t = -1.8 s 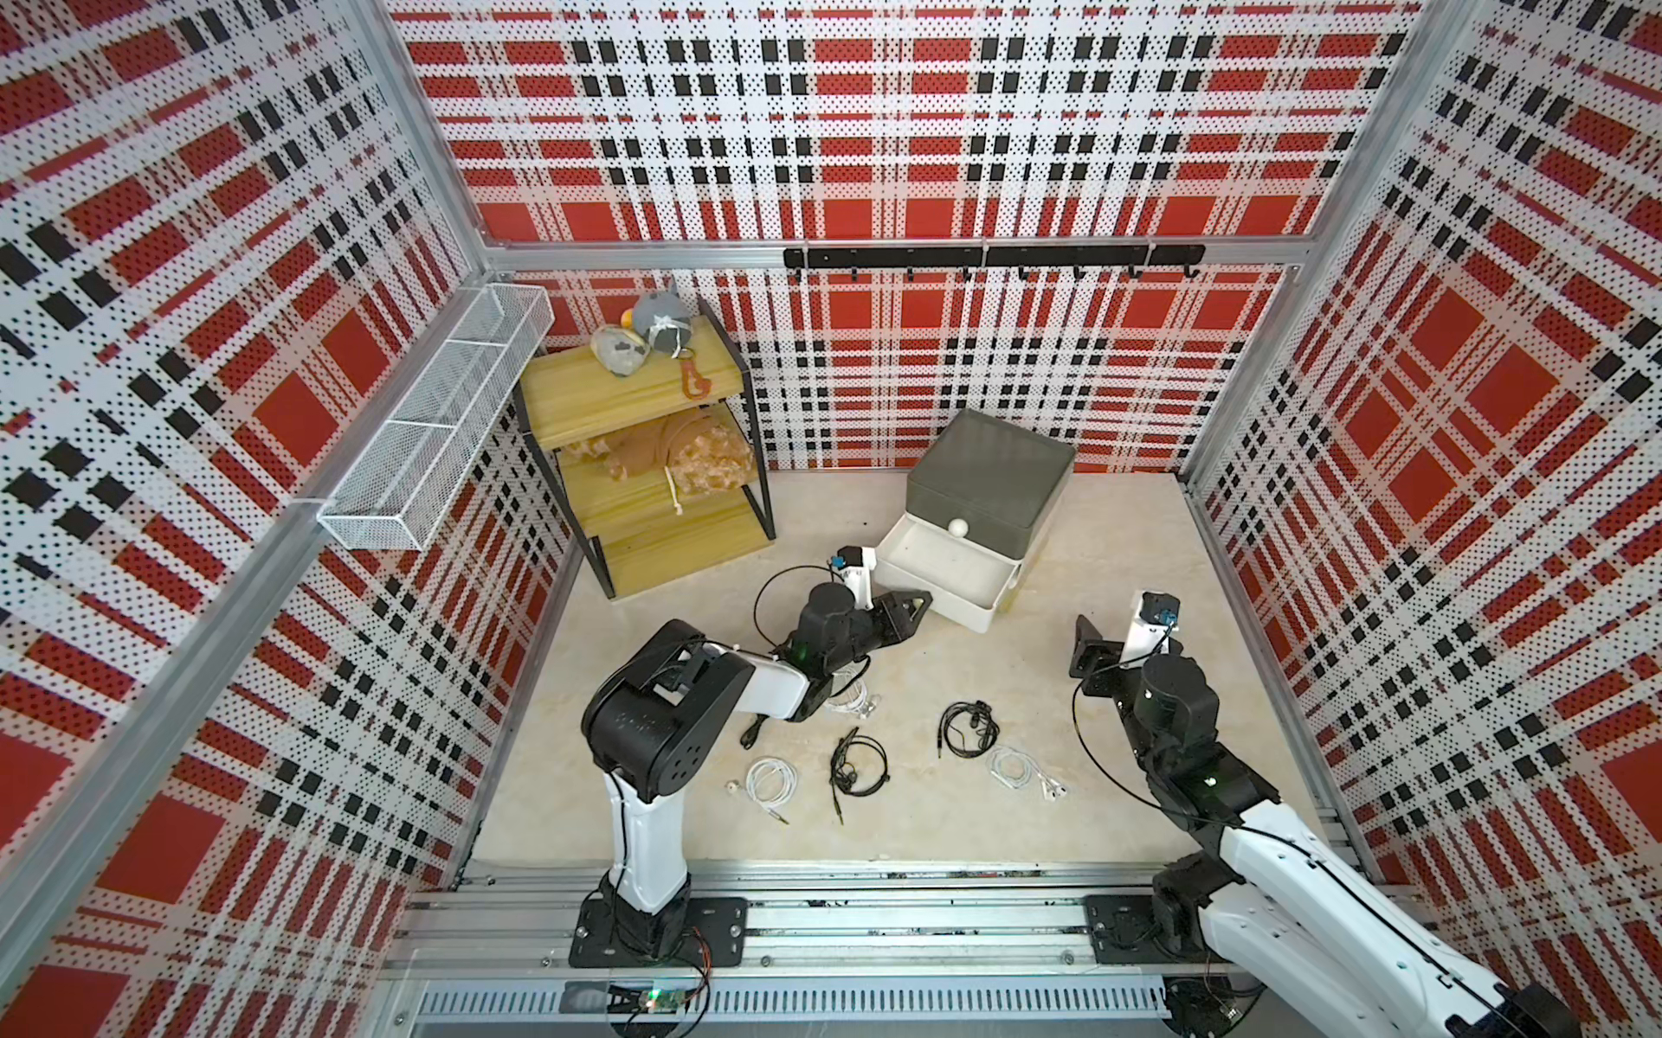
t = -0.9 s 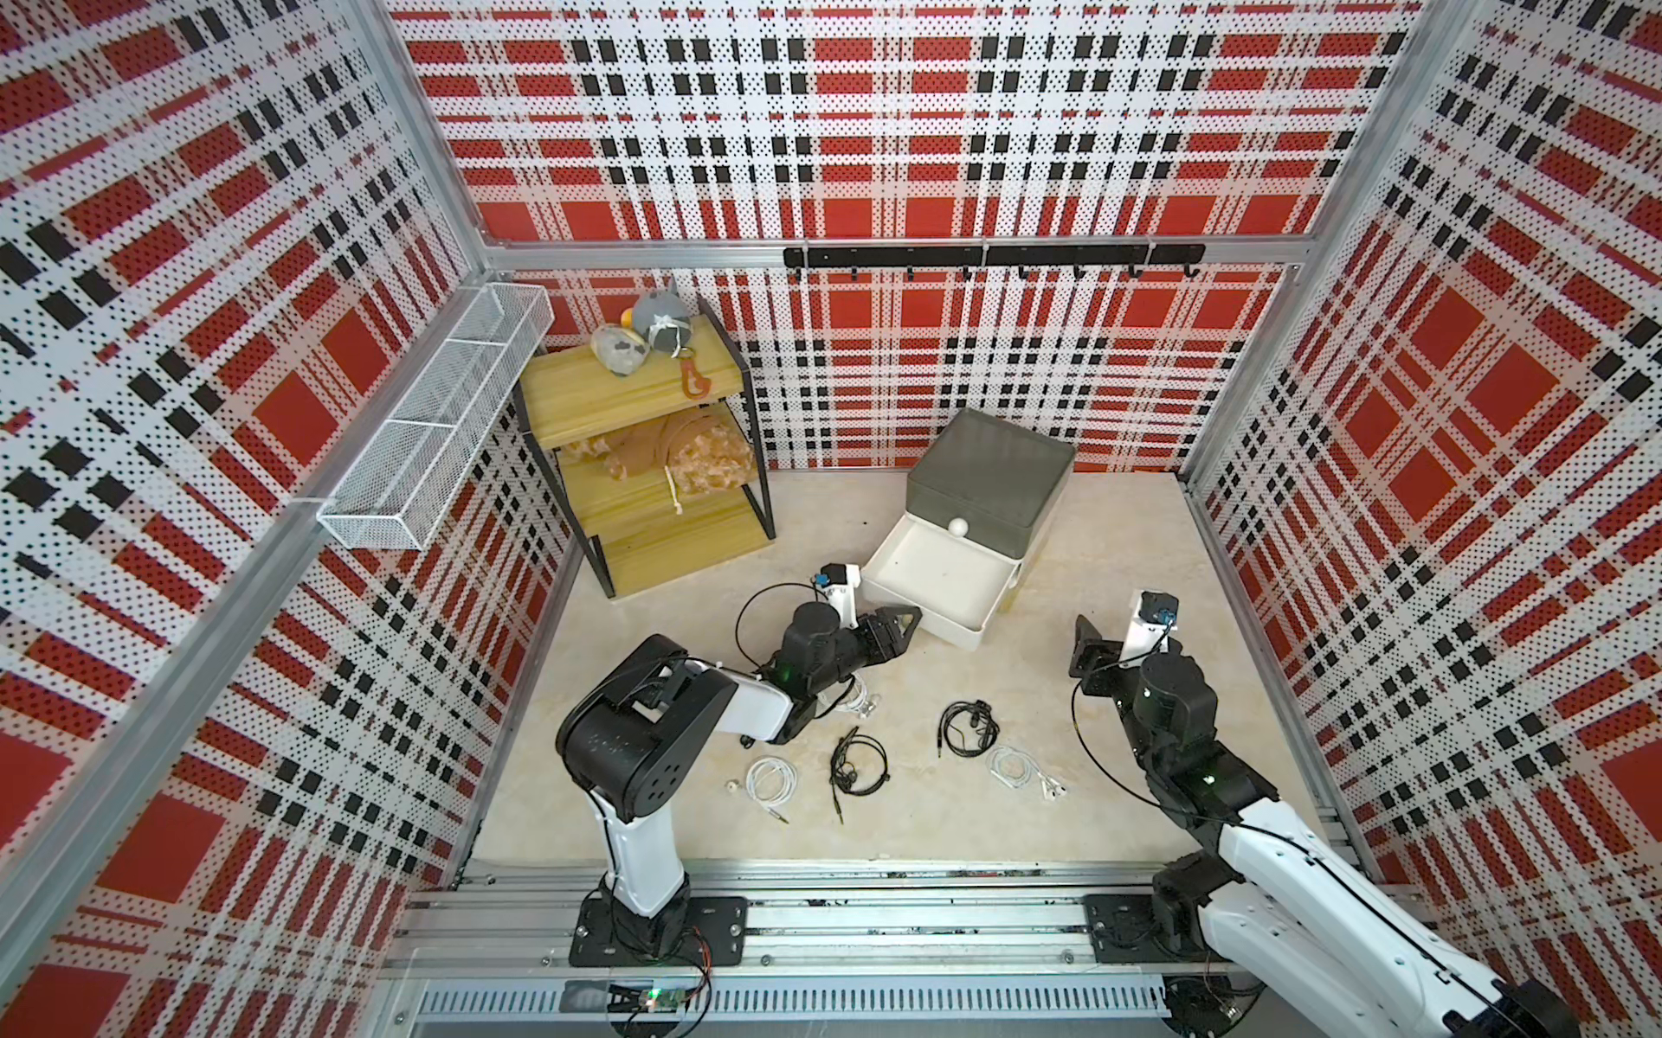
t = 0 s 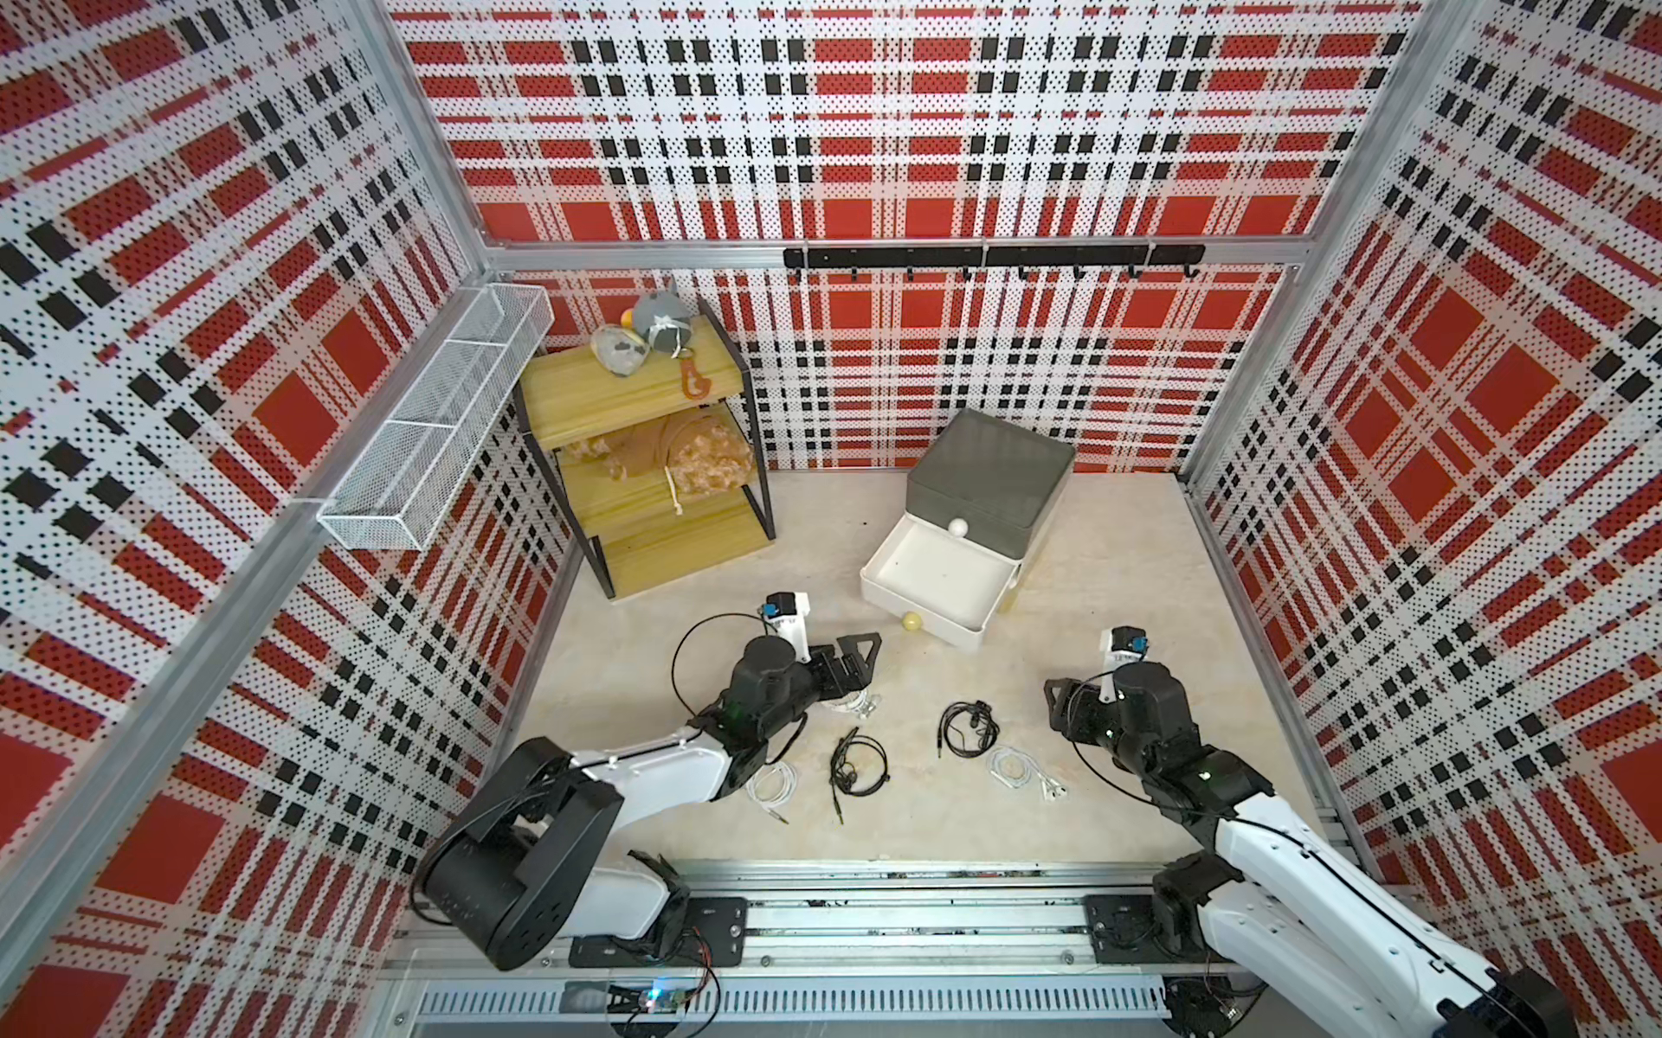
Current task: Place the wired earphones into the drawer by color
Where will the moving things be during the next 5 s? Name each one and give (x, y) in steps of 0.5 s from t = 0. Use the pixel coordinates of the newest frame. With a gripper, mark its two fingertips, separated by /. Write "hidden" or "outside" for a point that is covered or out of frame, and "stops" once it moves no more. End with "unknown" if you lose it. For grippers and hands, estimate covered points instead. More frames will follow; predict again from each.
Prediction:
white wired earphones: (1023, 771) (1023, 771) (1023, 771) (1023, 771) (1021, 773) (1021, 773) (1006, 704) (991, 635) hidden hidden (948, 566)
robot's left gripper: (833, 650)/(879, 639) (811, 665)/(859, 656) (803, 667)/(853, 657) (803, 667)/(853, 658) (802, 668)/(852, 658) (800, 665)/(850, 655) stops
robot's right gripper: (1045, 685)/(1083, 693) (1014, 728)/(1047, 732) (1009, 751)/(1037, 751) (1010, 762)/(1033, 760) (1018, 759)/(1024, 759) (1023, 755)/(1028, 754) (1027, 696)/(1031, 696) (1001, 614)/(1006, 614) (970, 569)/(974, 569) (957, 566)/(961, 565) (951, 572)/(976, 568)

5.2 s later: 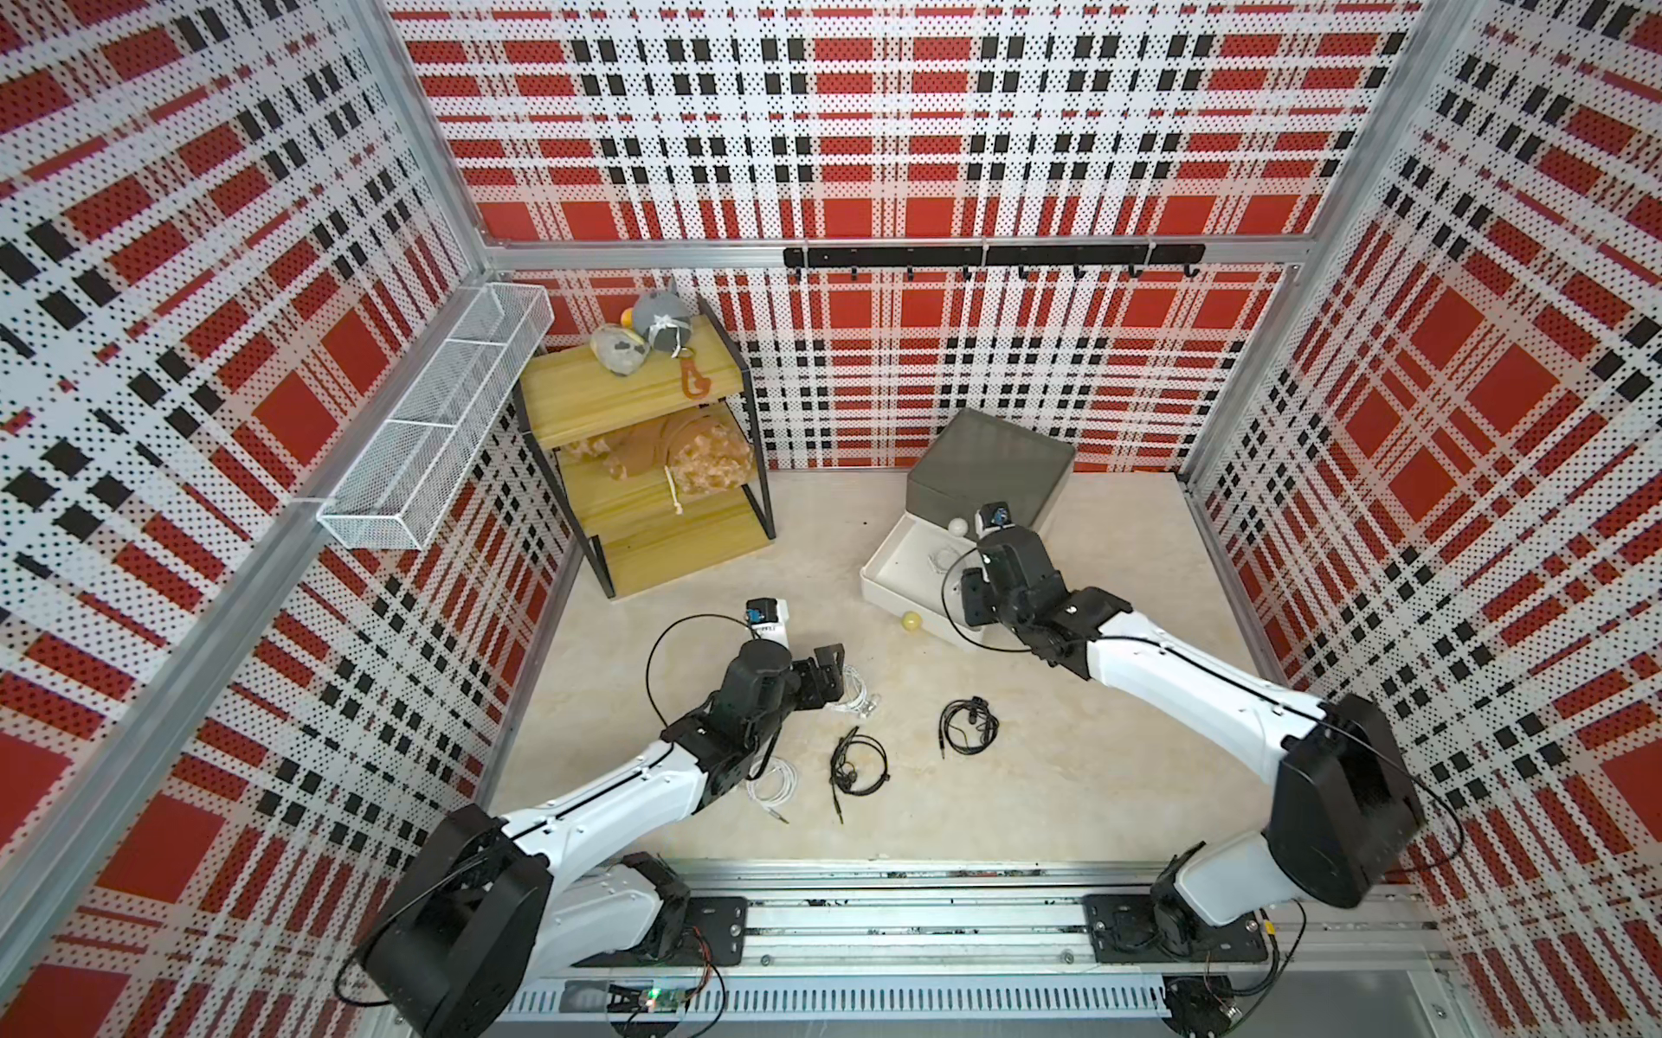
white wired earphones: (849, 695) (849, 695) (849, 695) (849, 695) (849, 695) (854, 698) (854, 693) (849, 670) (852, 628) (857, 586) (905, 546)
robot's left gripper: (790, 657)/(842, 651) (801, 667)/(846, 664) (801, 675)/(840, 672) (807, 688)/(844, 686) (812, 686)/(836, 685) (824, 686)/(831, 686) (823, 676)/(827, 676) (826, 655)/(830, 654) (821, 638)/(825, 638) (833, 580)/(837, 580) (883, 535)/(887, 535)
robot's right gripper: (965, 579)/(994, 575) (1017, 619)/(1058, 614) (1041, 634)/(1086, 629) (1044, 626)/(1090, 622) (1049, 625)/(1095, 622) (1052, 625)/(1097, 622) (1050, 628)/(1096, 625) (1037, 634)/(1081, 630) (1036, 635)/(1081, 631) (1042, 640)/(1086, 636) (1053, 633)/(1098, 630)

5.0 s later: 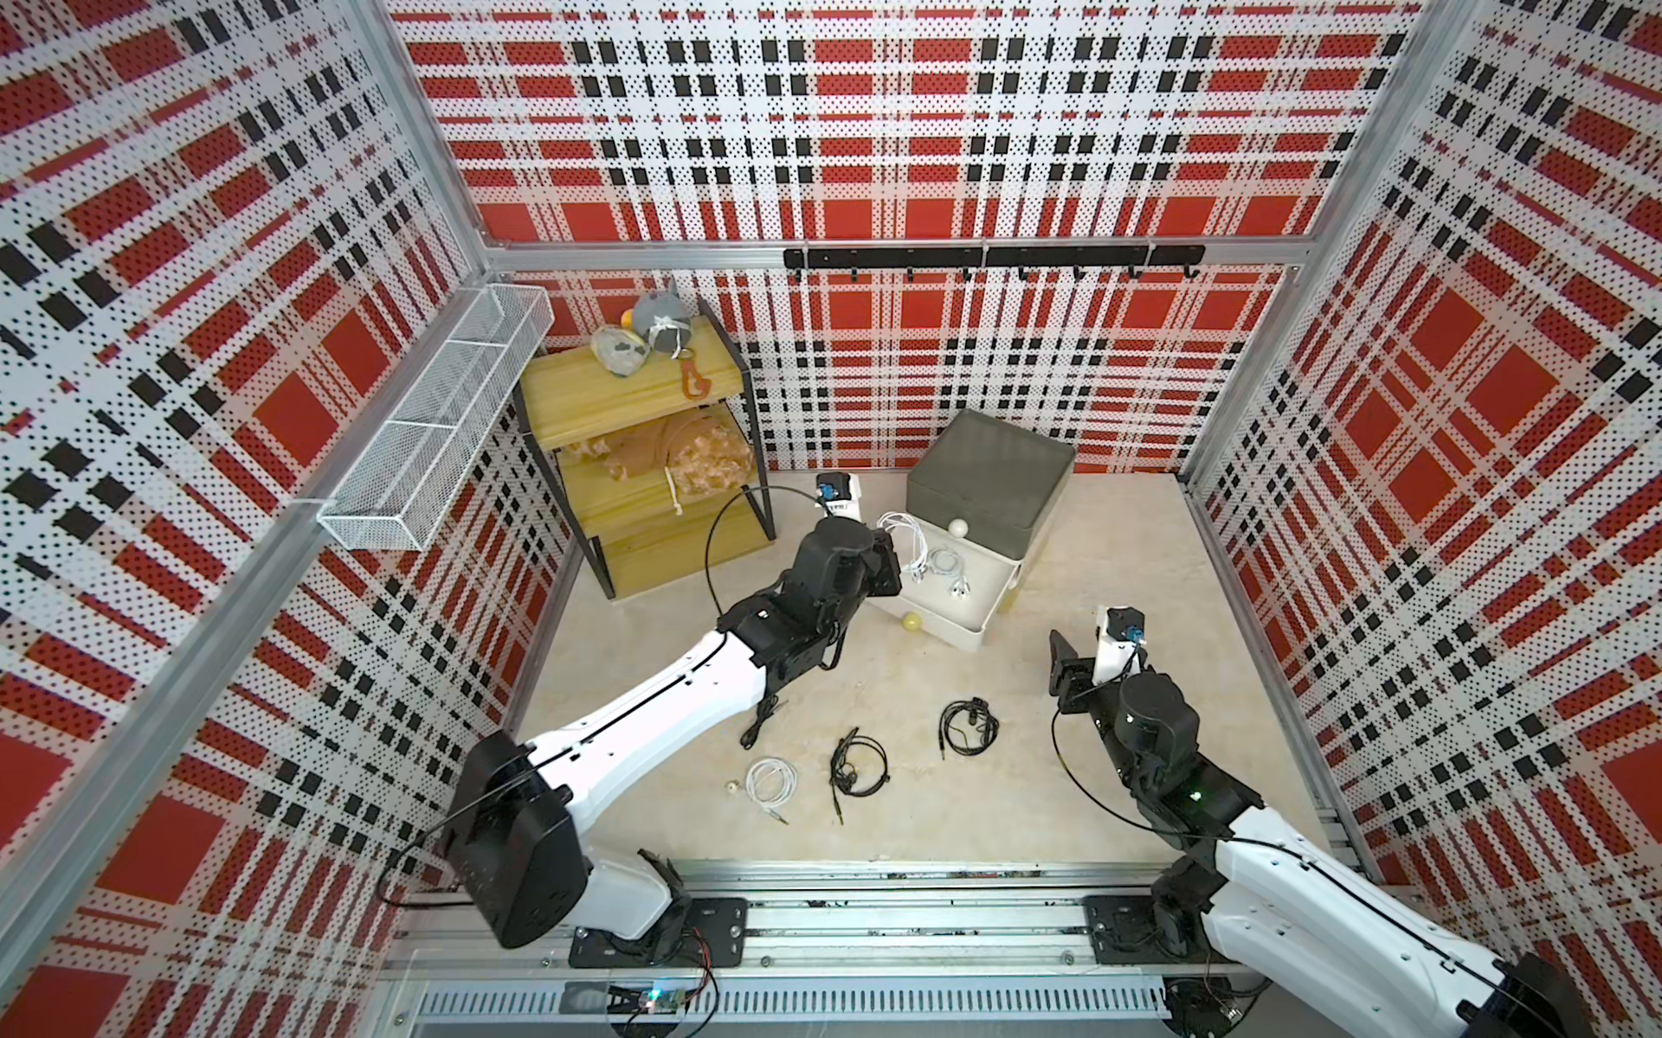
robot's left gripper: (880, 536)/(884, 535) (901, 543)/(904, 543) (901, 542)/(904, 542) (878, 542)/(924, 540) (831, 564)/(894, 557) (790, 630)/(855, 621) (782, 678)/(846, 669) (786, 741)/(833, 735) (778, 772)/(809, 766) (773, 779)/(800, 774) (771, 786)/(792, 783)

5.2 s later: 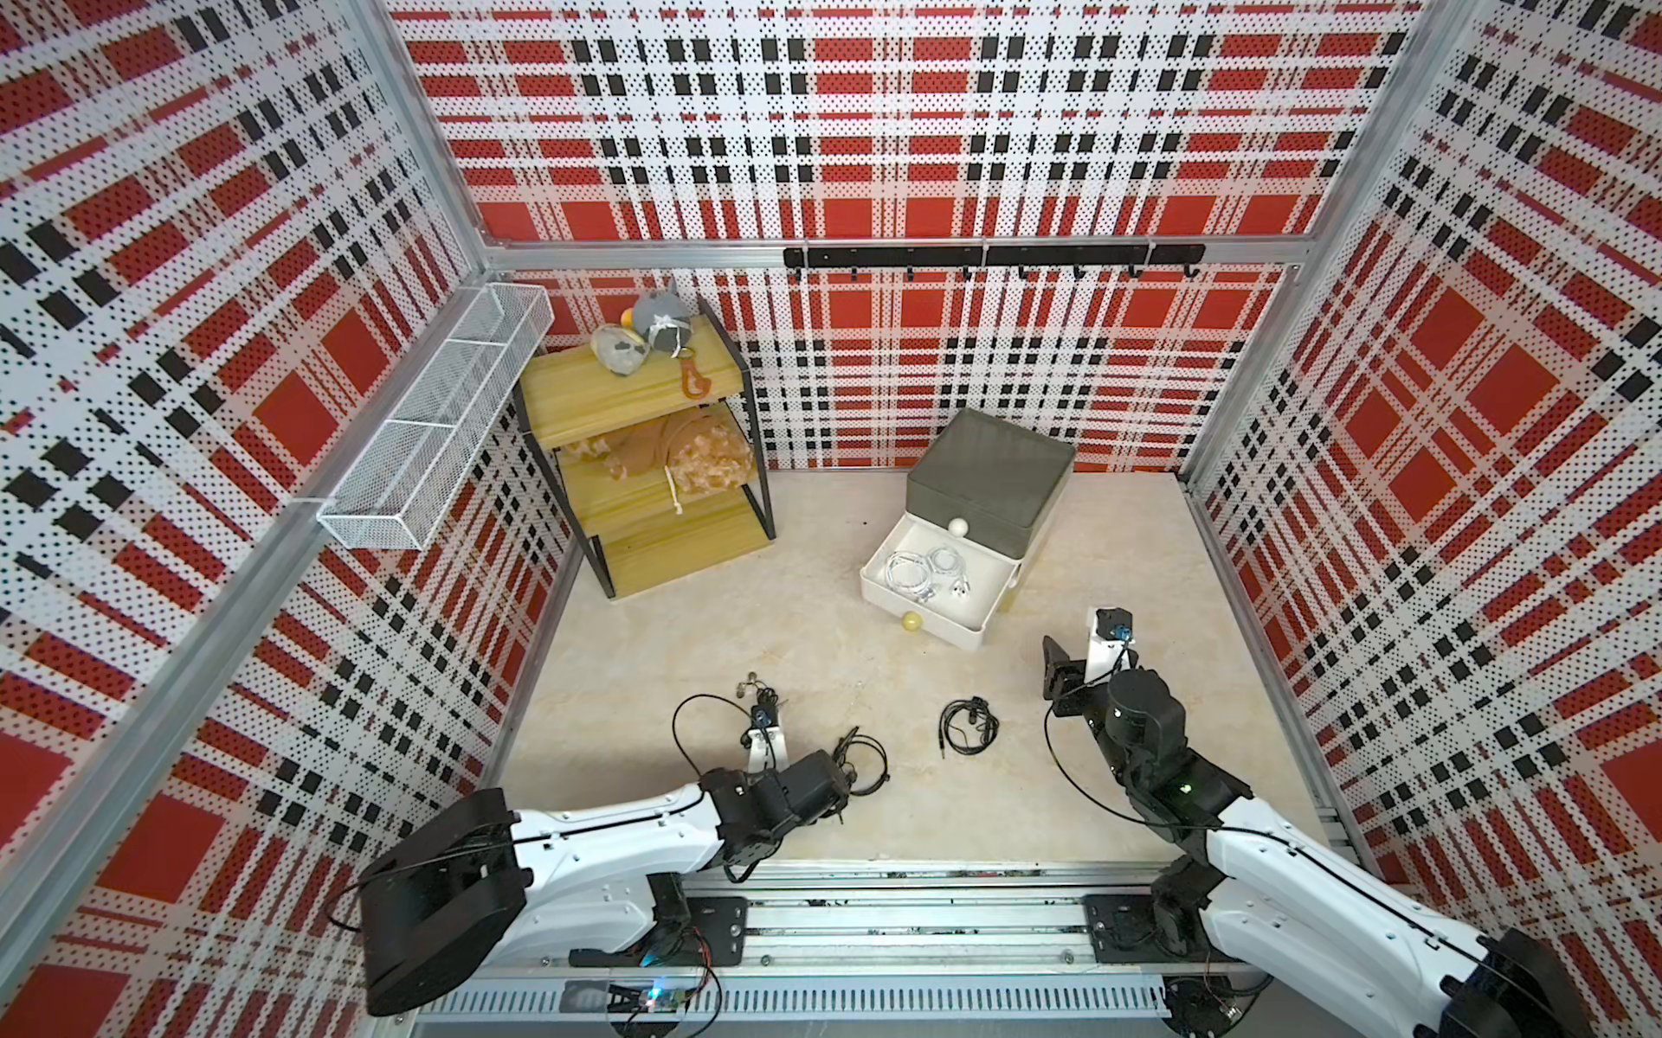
robot's left gripper: (775, 784)/(792, 782) (785, 780)/(789, 780) (790, 756)/(794, 756) (814, 686)/(817, 685) (853, 624)/(857, 624) (897, 572)/(901, 572) (925, 556)/(929, 556) (947, 547)/(950, 547) (915, 570)/(961, 569) (878, 601)/(927, 596) (865, 609)/(913, 602)

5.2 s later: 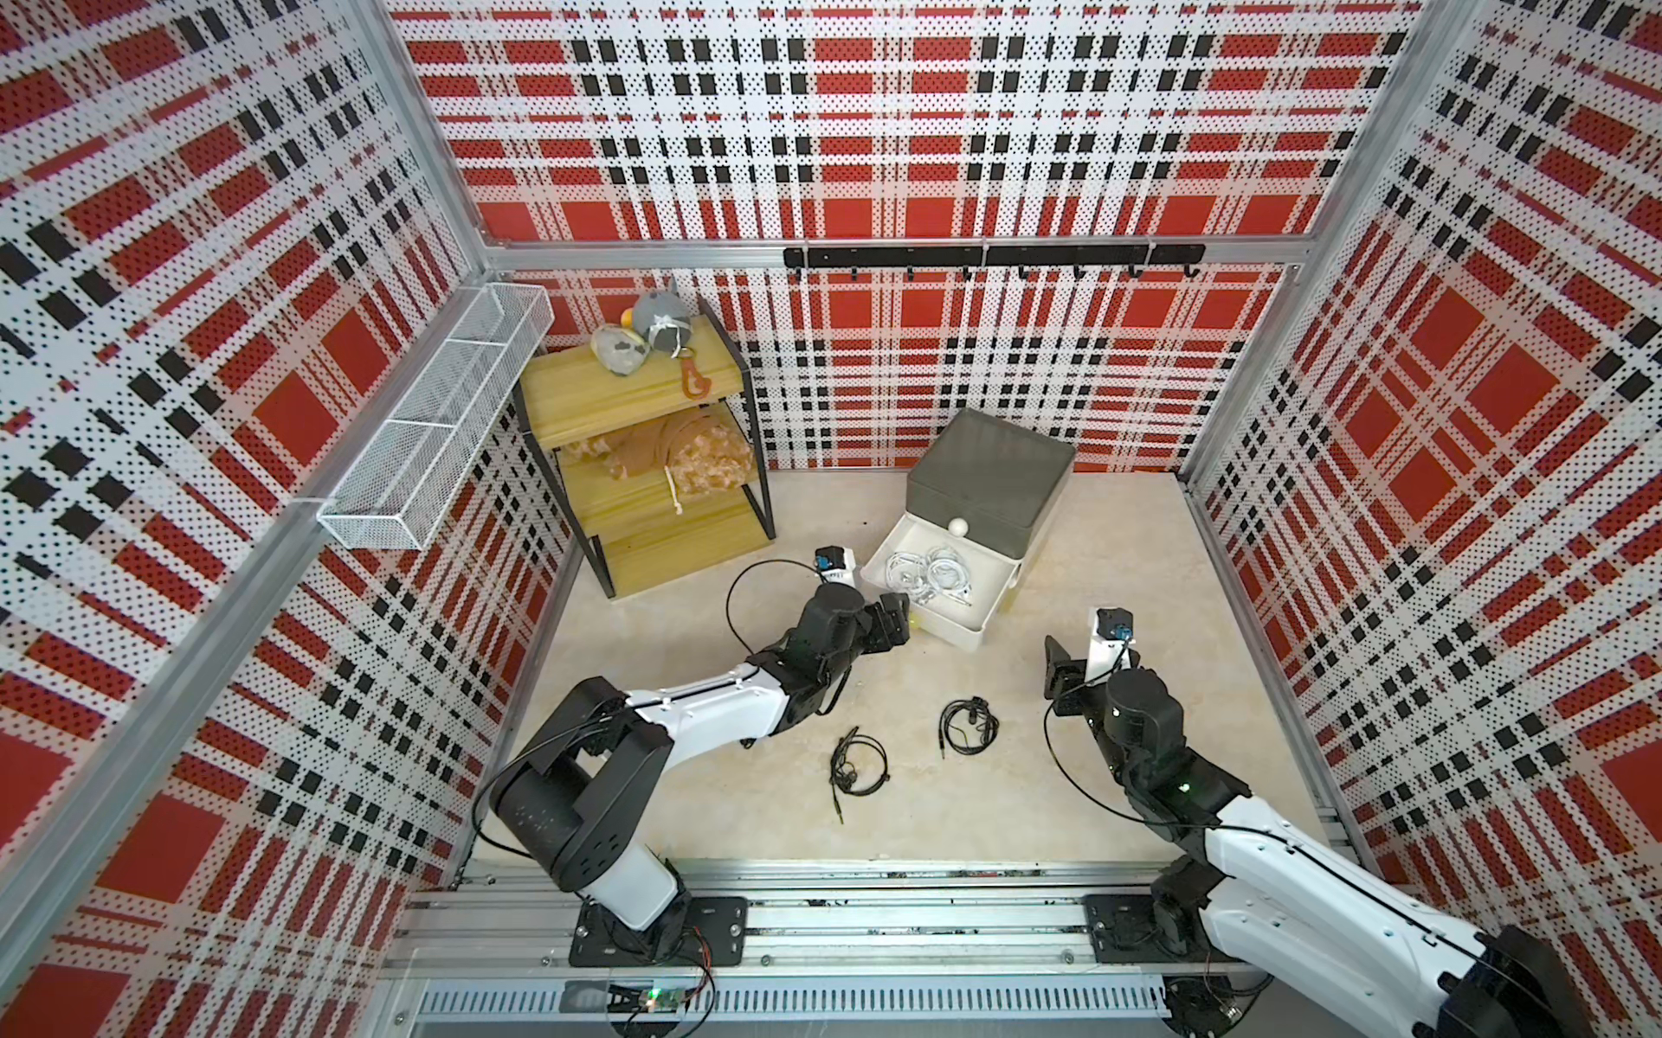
white drawer: (940, 579) (940, 579) (943, 573) (952, 563) (961, 553) stops
white wired earphones: (911, 576) (911, 576) (917, 568) (928, 556) (935, 548) hidden hidden hidden hidden hidden hidden
white wired earphones: (943, 576) (943, 576) (948, 568) (957, 557) (963, 550) hidden hidden hidden hidden hidden hidden
robot's left gripper: (858, 608)/(907, 599) (856, 617)/(904, 608) (866, 607)/(914, 599) (880, 591)/(927, 583) (892, 573)/(937, 564) (900, 562)/(944, 552) (904, 555)/(948, 545) (906, 557)/(949, 547) (910, 593)/(946, 586) (927, 592)/(953, 586) (935, 593)/(959, 587)
robot's right gripper: (1047, 640)/(1093, 637) (1047, 640)/(1092, 638) (1047, 640)/(1092, 638) (1047, 641)/(1092, 638) (1047, 641)/(1092, 638) (1056, 638)/(1101, 639) (1026, 617)/(1066, 617) (1012, 607)/(1051, 611) (1020, 606)/(1057, 614) (1028, 591)/(1063, 601) (1026, 594)/(1061, 604)

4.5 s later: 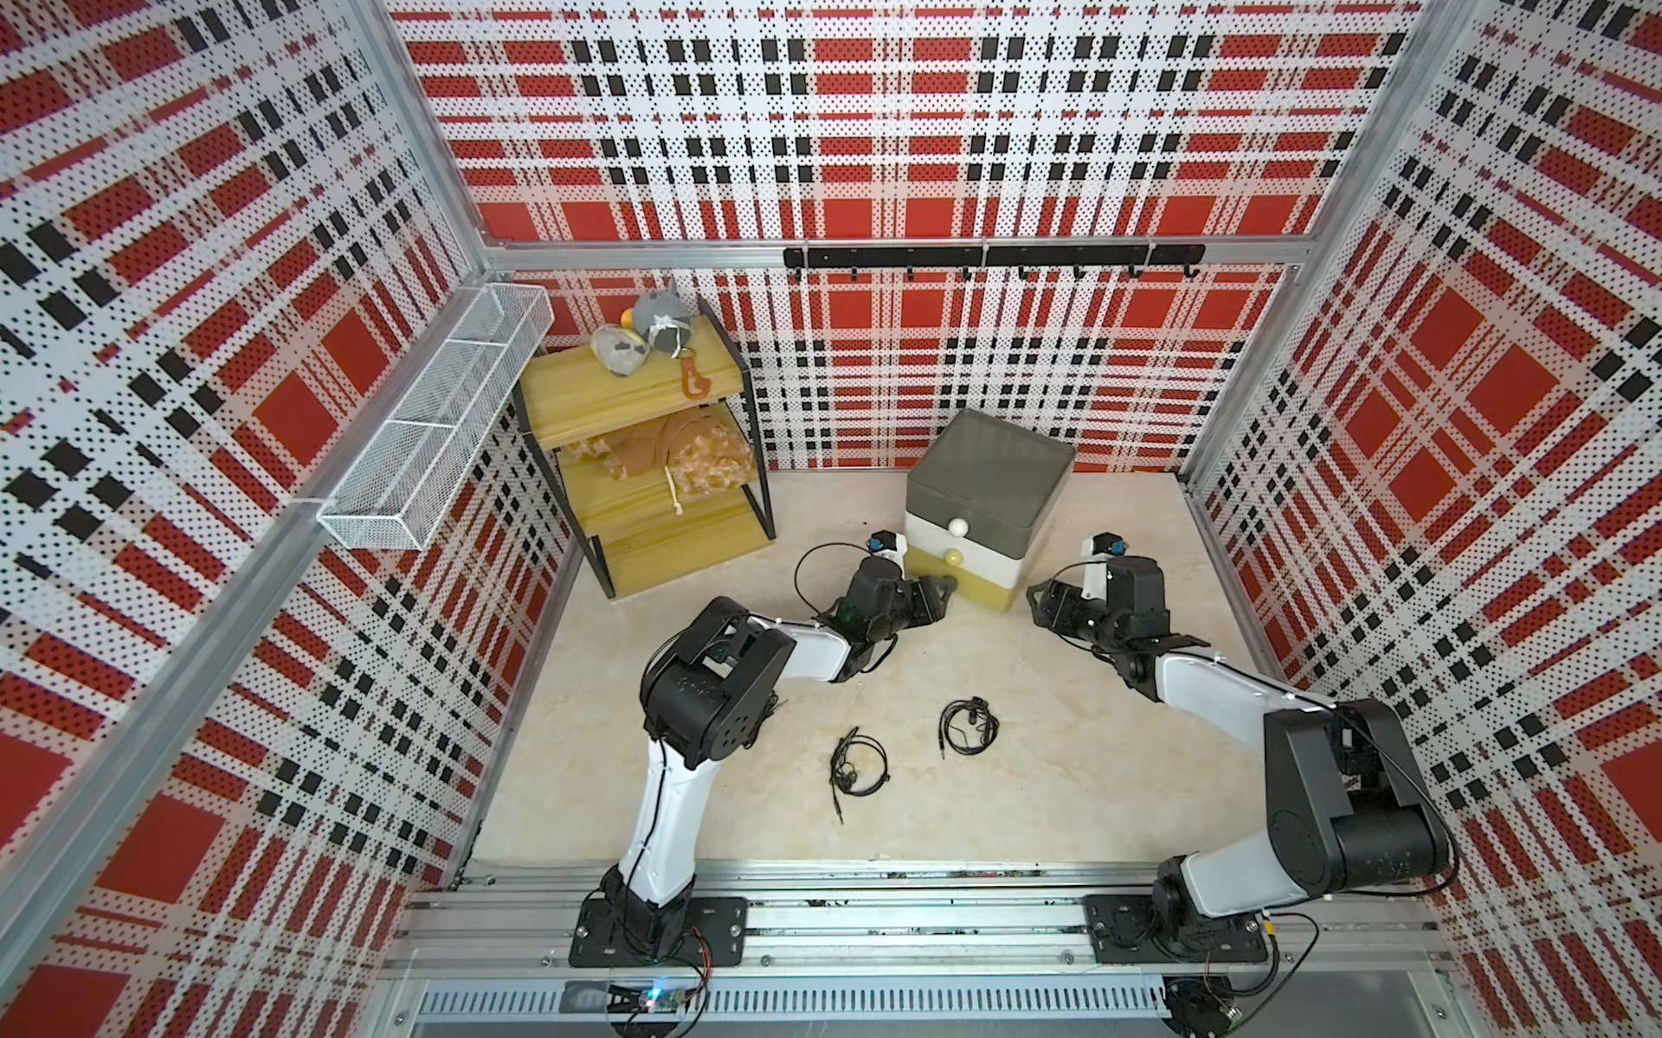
yellow drawer: (966, 568) (966, 568) (966, 568) (959, 578) (952, 587) (943, 600) (936, 609) stops
robot's left gripper: (927, 593)/(953, 587) (936, 592)/(959, 586) (947, 588)/(965, 583) (946, 591)/(959, 587) (928, 612)/(942, 608) (911, 636)/(925, 633) (898, 653)/(913, 649) (871, 652)/(911, 641) (839, 622)/(889, 614) (797, 628)/(854, 627) (776, 623)/(836, 622)
robot's right gripper: (1028, 591)/(1064, 601) (1026, 594)/(1061, 604) (1029, 593)/(1063, 604) (1028, 594)/(1062, 604) (1029, 593)/(1062, 604) (1030, 591)/(1064, 602) (1032, 591)/(1066, 602) (1034, 597)/(1068, 605) (1007, 644)/(1044, 646) (990, 679)/(1030, 680) (976, 715)/(1011, 713)

